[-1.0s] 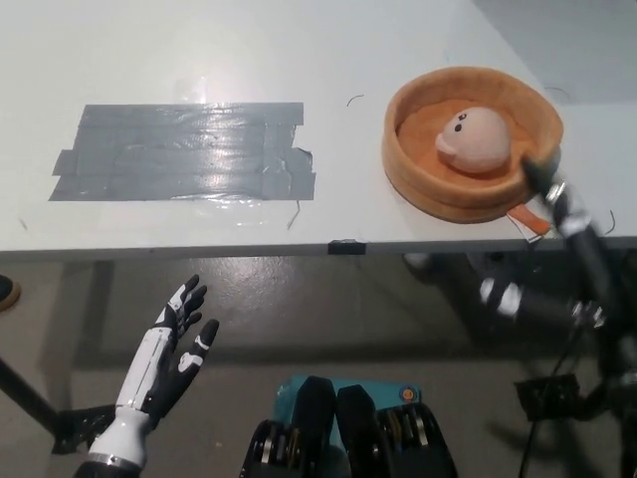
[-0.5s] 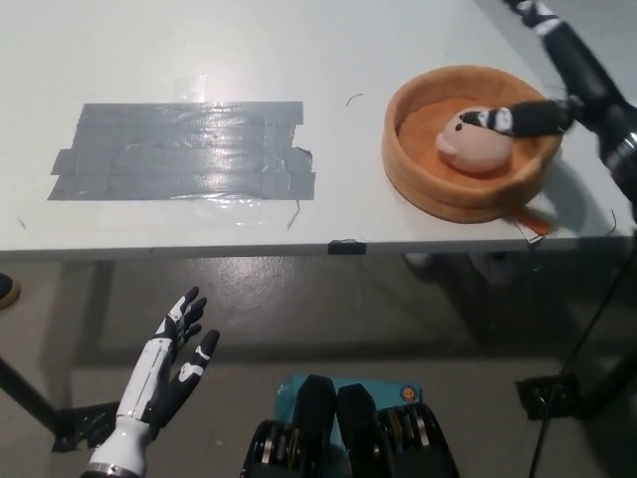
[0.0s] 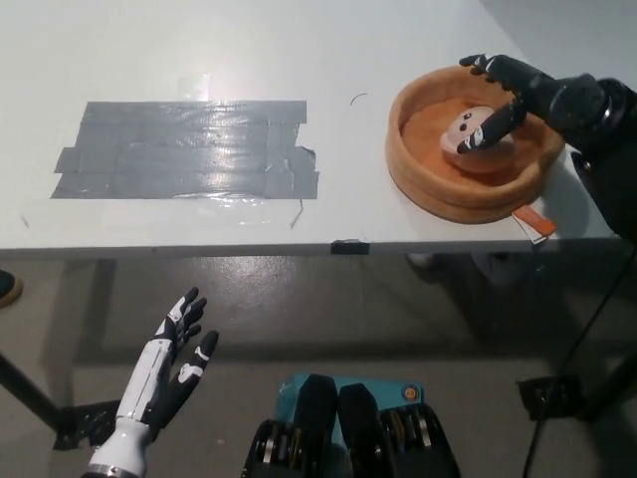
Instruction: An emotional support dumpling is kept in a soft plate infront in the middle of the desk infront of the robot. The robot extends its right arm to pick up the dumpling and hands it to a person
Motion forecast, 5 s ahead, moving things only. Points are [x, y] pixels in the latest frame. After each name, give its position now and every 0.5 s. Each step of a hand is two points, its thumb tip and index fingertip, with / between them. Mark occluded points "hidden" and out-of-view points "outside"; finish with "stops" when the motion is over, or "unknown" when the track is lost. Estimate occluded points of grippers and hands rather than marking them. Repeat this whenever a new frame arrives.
pink plush dumpling: [475, 140] [475, 140] [474, 142] [475, 135] [487, 104] hidden [390, 2] [381, 19] [363, 26] hidden hidden
left robot hand: [215, 334]/[196, 289] [214, 329]/[196, 285] [215, 325]/[197, 281] [216, 316]/[199, 271] [219, 301]/[204, 255] [221, 288]/[206, 241] [224, 289]/[208, 243] [224, 289]/[210, 242] [228, 285]/[212, 236] stops
right robot hand: [459, 150]/[461, 62] [464, 182]/[458, 100] [458, 172]/[456, 106] [454, 138]/[464, 92] [468, 102]/[483, 53] outside [380, 0]/[403, 0] [364, 2]/[387, 0] [344, 23]/[363, 0] [354, 89]/[382, 0] [369, 27]/[428, 0]
human hand: outside outside outside outside [312, 17]/[337, 89] [339, 25]/[367, 96] [344, 4]/[368, 71] [344, 0]/[365, 63] [329, 5]/[335, 62] outside outside

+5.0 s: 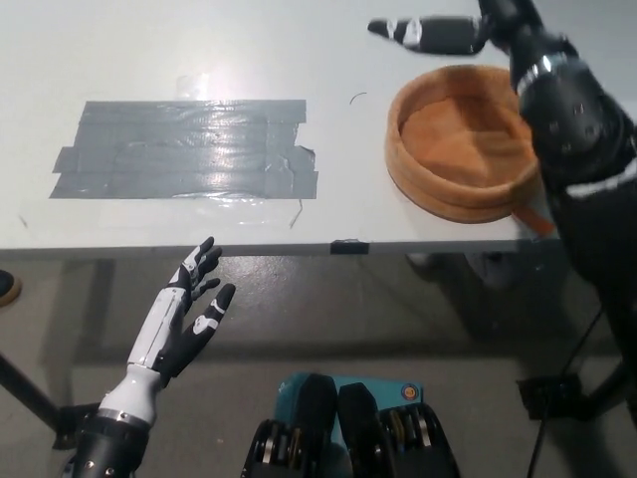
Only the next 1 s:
right robot hand: [369, 27]/[428, 0] [394, 225]/[443, 96] [415, 318]/[463, 205]

